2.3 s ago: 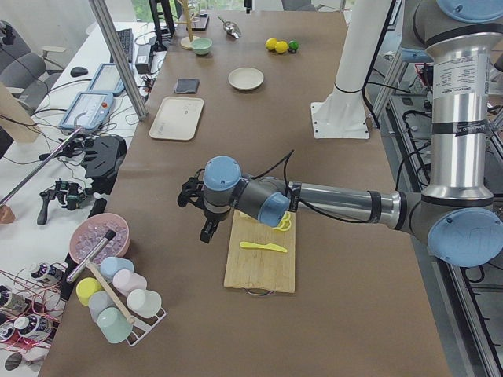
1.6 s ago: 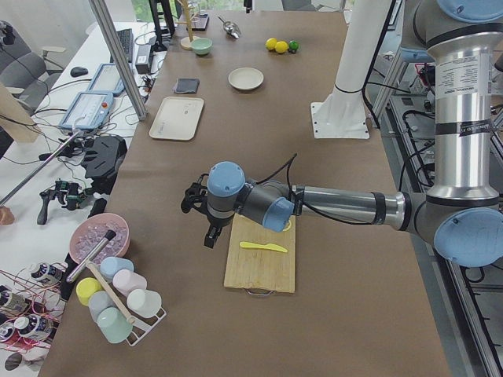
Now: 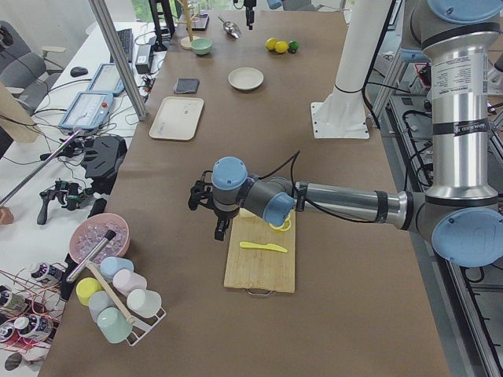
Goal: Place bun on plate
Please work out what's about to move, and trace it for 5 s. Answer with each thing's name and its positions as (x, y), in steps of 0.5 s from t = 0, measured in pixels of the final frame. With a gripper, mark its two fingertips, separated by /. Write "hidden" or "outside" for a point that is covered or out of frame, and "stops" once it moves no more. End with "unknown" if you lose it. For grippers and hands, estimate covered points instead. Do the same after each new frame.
round cream plate: (246, 79) (246, 79) (246, 79) (246, 79) (246, 82) (246, 86) (246, 90) (249, 102) (251, 110) stops
small pale bun: (248, 210) (248, 210) (248, 210) (248, 210) (248, 210) (248, 210) (248, 210) (248, 210) (248, 208) (248, 202) (249, 196)
left gripper: (219, 240)/(220, 236) (218, 240)/(220, 236) (217, 239)/(219, 235) (217, 238)/(219, 234) (220, 232)/(221, 228) (223, 226)/(224, 222) (226, 220)/(227, 216) (237, 219)/(238, 214) (245, 216)/(245, 209) (248, 208)/(247, 202) (250, 201)/(249, 195)
right gripper: (251, 30)/(251, 28) (250, 45)/(250, 43) (248, 59)/(248, 57) (248, 72)/(248, 70) (248, 74)/(248, 72) (248, 77)/(248, 75) (249, 80)/(249, 78) (252, 92)/(252, 90) (253, 99)/(254, 96) (249, 97)/(252, 93) (246, 94)/(250, 90)

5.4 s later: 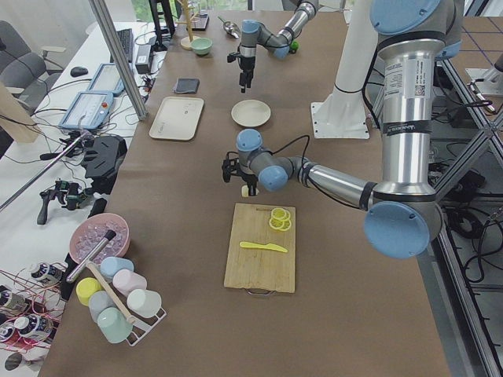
small pale bun: (249, 191) (244, 137) (247, 125) (251, 119) (254, 114) (254, 112) (253, 110) hidden hidden (253, 110) (253, 110)
left gripper: (252, 196)/(251, 190) (248, 139)/(245, 135) (251, 126)/(250, 122) (254, 119)/(257, 115) (257, 115)/(260, 111) (256, 115)/(259, 111) (248, 123)/(250, 118) (228, 144)/(229, 141) (226, 191)/(227, 188) (226, 233)/(227, 229) (229, 248)/(230, 244)
right gripper: (243, 93)/(248, 88) (234, 61)/(237, 57) (237, 49)/(239, 46) (242, 40)/(244, 38) (246, 35)/(247, 32) (245, 35)/(246, 32) (245, 33)/(246, 31) (244, 29)/(244, 27) (243, 24)/(244, 22) (242, 20)/(244, 18) (242, 20)/(244, 18)

